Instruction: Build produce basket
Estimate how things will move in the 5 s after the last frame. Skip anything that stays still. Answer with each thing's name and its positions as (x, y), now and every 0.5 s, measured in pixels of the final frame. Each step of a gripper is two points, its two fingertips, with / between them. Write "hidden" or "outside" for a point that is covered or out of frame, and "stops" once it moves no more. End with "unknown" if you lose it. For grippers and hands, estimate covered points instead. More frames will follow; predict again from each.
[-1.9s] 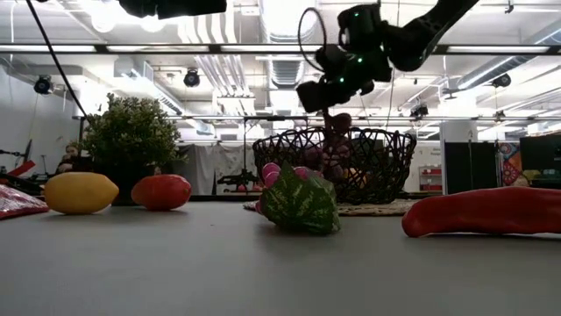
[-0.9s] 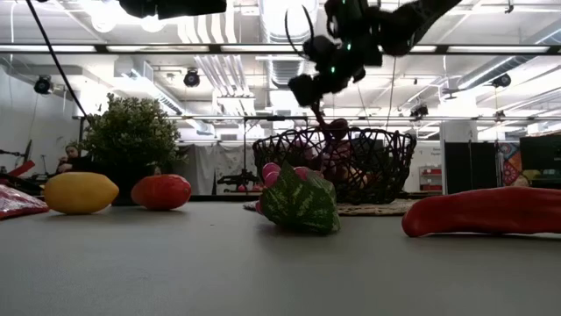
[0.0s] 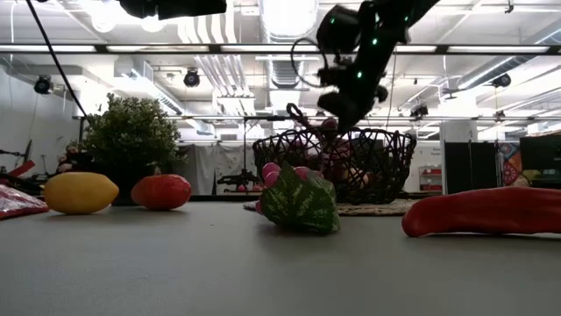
yellow lemon: (81, 193) (81, 193) (81, 193) (81, 193) (81, 193) (81, 193) (81, 193) (81, 193) (81, 193) (81, 193) (114, 173)
robot's left gripper: (221, 5)/(223, 9) (221, 6)/(223, 9) (219, 29)/(222, 22) (232, 55)/(238, 39) (255, 44)/(264, 29) (256, 44)/(266, 29) (222, 88)/(234, 74) (87, 140)/(92, 146) (83, 152)/(90, 162) (77, 182)/(83, 194) (85, 182)/(90, 189)
robot's right gripper: (341, 134)/(341, 134) (330, 145)/(330, 145) (332, 85)/(332, 85) (347, 69)/(347, 69) (366, 34)/(366, 34) (378, 28)/(378, 28) (379, 17)/(379, 17) (379, 15)/(379, 15) (379, 16)/(379, 16) (379, 19)/(379, 19) (379, 23)/(379, 23)

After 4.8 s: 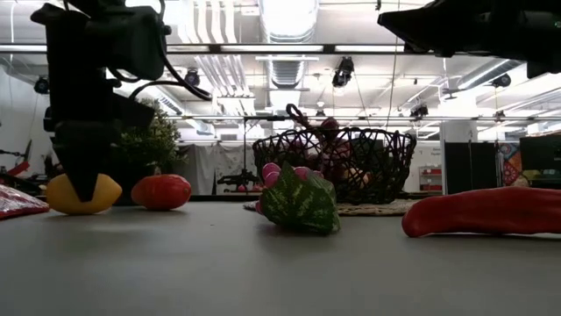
yellow lemon: (82, 193) (149, 151) (210, 72) (260, 17) (265, 42) (268, 45) (270, 41) (273, 50) (291, 50) (312, 69) (331, 107)
robot's left gripper: (79, 185)/(85, 195) (156, 139)/(164, 137) (251, 10)/outside (253, 20)/(263, 2) (258, 54)/(268, 43) (258, 52)/(268, 41) (263, 43)/(272, 29) (264, 42)/(274, 25) (260, 42)/(271, 23) (236, 23)/(243, 14) (229, 36)/(235, 29)
robot's right gripper: (379, 19)/(379, 19) (379, 29)/(379, 29) (379, 31)/(379, 31) (376, 14)/(373, 17) outside/(338, 0) outside/(271, 14) (266, 11)/(269, 27) (267, 19)/(269, 29) (278, 26)/(279, 34) (309, 49)/(312, 52) (334, 120)/(341, 122)

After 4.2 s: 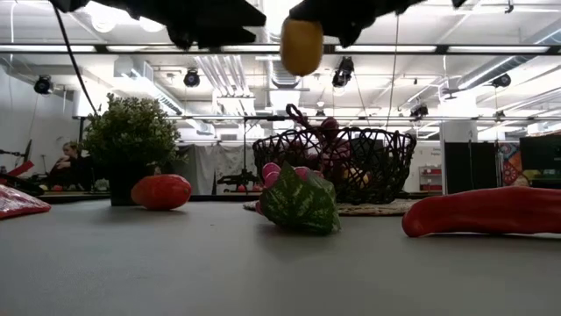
yellow lemon: (302, 46) (320, 84) (338, 123) (352, 156) (350, 169) stops
robot's left gripper: (250, 35)/(259, 22) (232, 34)/(238, 27) (228, 38)/(234, 31) stops
robot's right gripper: (290, 19)/(290, 28) (317, 75)/(322, 77) (337, 130)/(345, 132) (335, 150)/(347, 153) (333, 150)/(350, 155) (332, 118)/(347, 128) (326, 84)/(336, 96) (328, 50)/(332, 68) (338, 26)/(337, 54) (352, 3)/(349, 41) outside/(375, 14)

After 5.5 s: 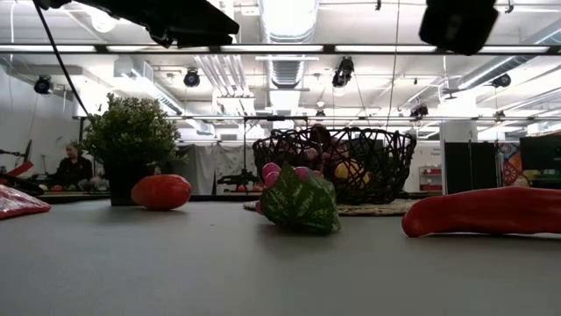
long red chili pepper: (498, 212) (498, 212) (498, 212) (496, 212) (487, 195) (419, 112) (337, 25) (342, 23) (346, 23) (350, 32) (354, 41)
robot's left gripper: (227, 40)/(234, 30) (226, 45)/(232, 34) (226, 46)/(232, 36) (225, 46)/(232, 36) (225, 45)/(232, 35) (225, 45)/(231, 35) (225, 46)/(231, 36) (226, 43)/(232, 32) (236, 25)/outside (279, 1)/outside (322, 36)/(338, 10)
robot's right gripper: outside outside/(451, 21) outside/(540, 118) outside/(531, 199) outside/(555, 235) (442, 117)/(428, 113) (346, 48)/(341, 40) (358, 76)/(357, 73) (359, 35)/(357, 41) (375, 61)/(370, 66) (375, 61)/(370, 66)

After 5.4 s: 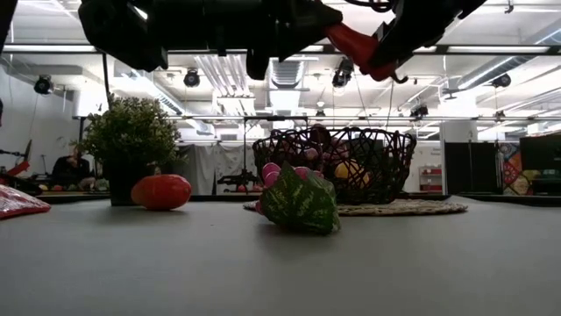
long red chili pepper: (358, 48) (355, 45) hidden hidden hidden hidden hidden hidden (337, 53) (359, 112) (373, 156)
robot's left gripper: (327, 26)/(331, 20) (326, 24)/(328, 22) outside outside outside outside outside outside (222, 11)/outside (216, 7)/outside (216, 8)/outside
robot's right gripper: (369, 64)/(364, 70) outside/(346, 2) outside outside outside outside outside outside (345, 51)/(349, 51) (348, 102)/(350, 106) (364, 141)/(369, 144)

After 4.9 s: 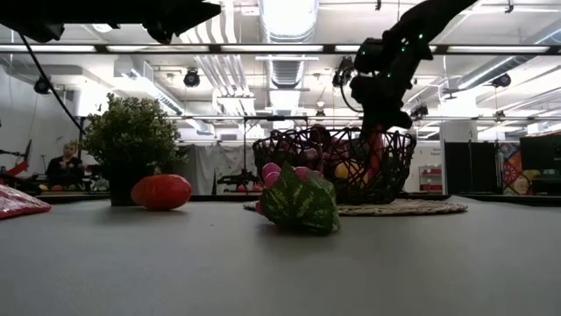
long red chili pepper: (373, 151) (372, 177) stops
pink grape bunch with green leaf: (297, 197) (297, 197) (297, 197) (297, 197) (292, 197) (286, 196) (281, 181) (281, 114) (289, 77) (307, 84) (302, 125)
robot's left gripper: (216, 8)/outside (216, 8)/outside (216, 9)/outside (217, 14)/(217, 1) (217, 14)/(217, 1) (217, 15)/(217, 3) (217, 17)/(216, 5) (217, 15)/(216, 3) (214, 8)/outside (212, 5)/outside (211, 3)/outside
robot's right gripper: (363, 138)/(366, 140) (360, 134)/(370, 136) (331, 91)/(337, 99) (331, 56)/(328, 70) (344, 84)/(319, 86) (331, 186)/(308, 178) (302, 189)/(299, 188) (300, 139)/(300, 139) (293, 31)/(293, 31) (315, 63)/(315, 63) (306, 108)/(306, 108)

